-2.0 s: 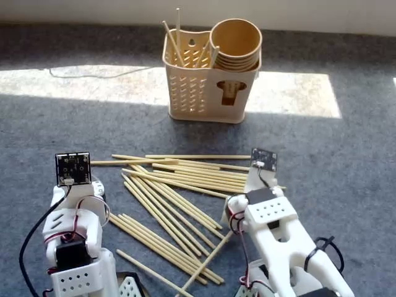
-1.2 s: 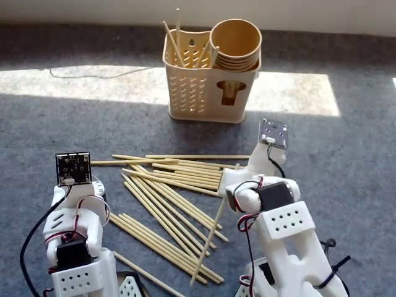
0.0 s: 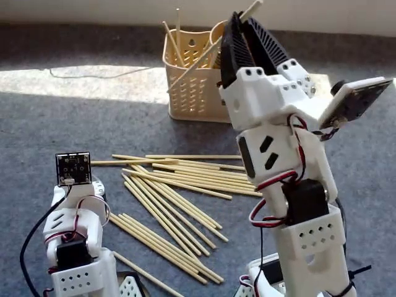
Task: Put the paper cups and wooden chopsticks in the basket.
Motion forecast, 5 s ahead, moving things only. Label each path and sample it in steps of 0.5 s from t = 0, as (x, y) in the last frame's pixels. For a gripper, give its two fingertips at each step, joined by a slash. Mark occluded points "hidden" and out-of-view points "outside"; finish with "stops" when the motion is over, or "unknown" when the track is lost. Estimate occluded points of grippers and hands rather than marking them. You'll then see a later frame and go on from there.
wooden chopstick: (212, 48) (202, 22) (201, 34) (201, 57) stops
wooden chopstick: (204, 185) (204, 185) (204, 185) (204, 185) (204, 185) (204, 185) (204, 185) (204, 185) (204, 185) (206, 188) (210, 194)
left gripper: (80, 186)/(85, 186) (80, 186)/(85, 186) (80, 186)/(85, 186) (80, 186)/(85, 186) (80, 186)/(85, 186) (80, 186)/(85, 186) (68, 187)/(73, 187) (60, 189)/(65, 189) stops
right gripper: (236, 13)/(246, 17) (207, 0)/(215, 0) (205, 0)/(213, 1) (207, 22)/(230, 16) (211, 40)/(236, 35) (209, 110)/(235, 106) (183, 166)/(201, 155) (158, 185)/(171, 172) (151, 183)/(163, 171) (153, 181)/(161, 171) (159, 177)/(163, 173)

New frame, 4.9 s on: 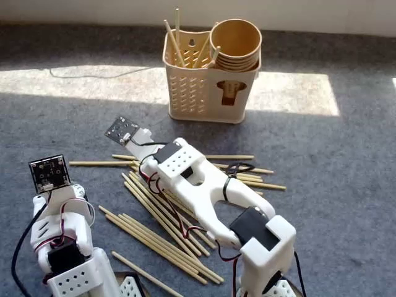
wooden chopstick: (179, 191) (185, 187) (185, 161) (184, 128) (186, 88) (210, 34) (207, 28) (209, 20) (208, 47) (207, 78) (199, 73)
right gripper: (158, 179)/(161, 175) (163, 167)/(168, 164) (167, 137)/(172, 134) (169, 102)/(176, 100) (175, 61)/(184, 58) (215, 0)/(223, 0) (206, 0)/(214, 0) (209, 0)/(217, 0) (204, 22)/(212, 21) (202, 53)/(209, 51) (190, 48)/(198, 46)

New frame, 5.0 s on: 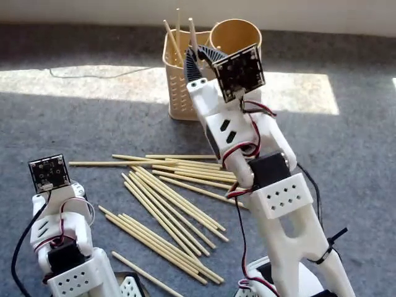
wooden chopstick: (199, 73) (195, 34) (194, 34) (193, 38) (192, 47) (191, 57) stops
wooden chopstick: (208, 183) (208, 183) (208, 183) (208, 183) (208, 183) (208, 183) (208, 183) (208, 183) (208, 183) (207, 186) (205, 196)
right gripper: (190, 48)/(198, 46) (186, 0)/(194, 0) (187, 0)/(199, 0) (187, 20)/(202, 19) (186, 70)/(201, 66) (184, 121)/(201, 113) (176, 174)/(188, 163) (172, 187)/(182, 175) (172, 187)/(181, 175) (174, 186)/(180, 175) (176, 184)/(180, 179)

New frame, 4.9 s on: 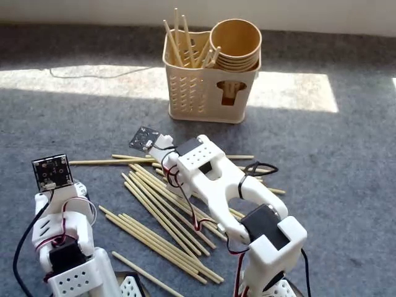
wooden chopstick: (208, 200) (214, 203) (213, 197) (206, 171) (202, 123) (194, 54) (193, 33) (198, 45) (201, 57) (202, 67) (202, 69)
wooden chopstick: (204, 196) (210, 197) (209, 189) (205, 163) (204, 114) (196, 48) (195, 29) (200, 42) (203, 54) (205, 65) (205, 67)
right gripper: (175, 184)/(179, 179) (180, 185)/(184, 179) (184, 175)/(188, 170) (190, 144)/(197, 140) (197, 94)/(206, 92) (196, 27)/(205, 26) (199, 0)/(212, 0) (204, 0)/(225, 0) (209, 3)/(232, 2) (213, 10)/(231, 6) (202, 77)/(221, 70)

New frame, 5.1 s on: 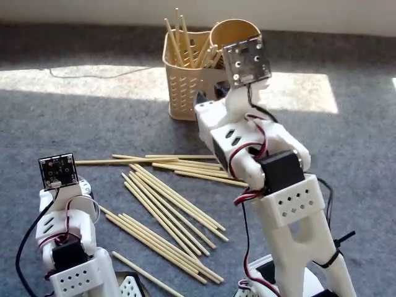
wooden chopstick: (179, 197) (179, 197) (179, 197) (179, 197) (179, 197) (181, 197) (185, 197) (194, 205) (201, 193) (205, 134) (208, 65)
right gripper: (199, 93)/(218, 86) (183, 142)/(199, 133) (167, 192)/(181, 179) (165, 192)/(177, 181) (163, 191)/(174, 180) (163, 190)/(173, 180) (167, 188)/(172, 183) (178, 197)/(181, 193) (192, 189)/(196, 185) (199, 131)/(204, 129) (203, 63)/(212, 64)

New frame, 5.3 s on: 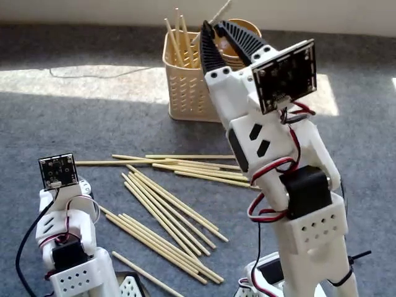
wooden chopstick: (210, 24) (203, 30) (198, 46) (196, 59) (194, 67) stops
left gripper: (66, 186)/(71, 186) (66, 186)/(71, 186) (66, 186)/(71, 186) (66, 186)/(71, 186) (66, 186)/(71, 186) (66, 186)/(71, 186) (66, 186)/(71, 186) (66, 186)/(71, 186) (64, 183)/(69, 183) (61, 166)/(65, 167) (85, 150)/(90, 153)
right gripper: (206, 22)/(216, 24) (200, 20)/(208, 20) (197, 29)/(208, 27) (202, 42)/(212, 39) (211, 52)/(217, 50) (223, 111)/(228, 110) (226, 153)/(231, 152) (240, 164)/(246, 164) (256, 175)/(260, 175) (271, 183)/(275, 183) (271, 184)/(276, 183)

